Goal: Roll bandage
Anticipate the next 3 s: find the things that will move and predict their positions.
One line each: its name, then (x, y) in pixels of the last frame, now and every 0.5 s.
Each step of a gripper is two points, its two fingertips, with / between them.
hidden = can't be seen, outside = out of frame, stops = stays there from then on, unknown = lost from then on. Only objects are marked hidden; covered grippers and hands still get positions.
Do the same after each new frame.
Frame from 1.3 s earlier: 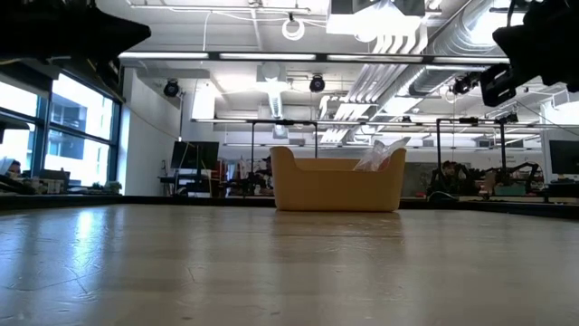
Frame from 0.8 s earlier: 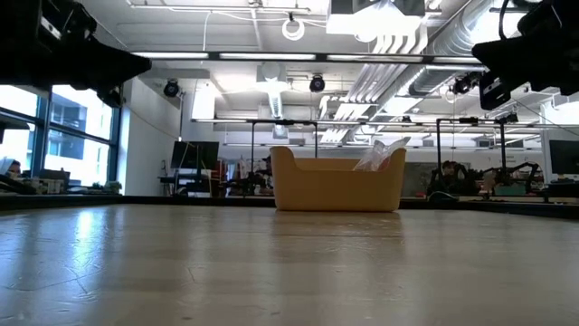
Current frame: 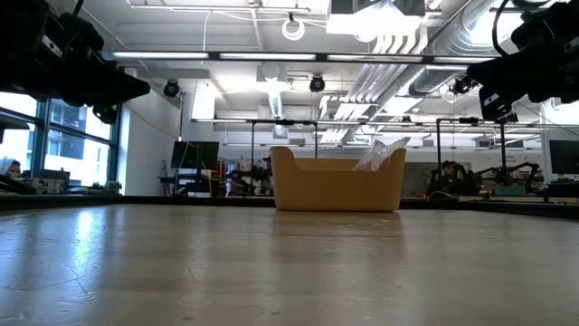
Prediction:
robot's left gripper: (150, 89)/(150, 89) (144, 60)/(144, 60) (147, 66)/(147, 66) stops

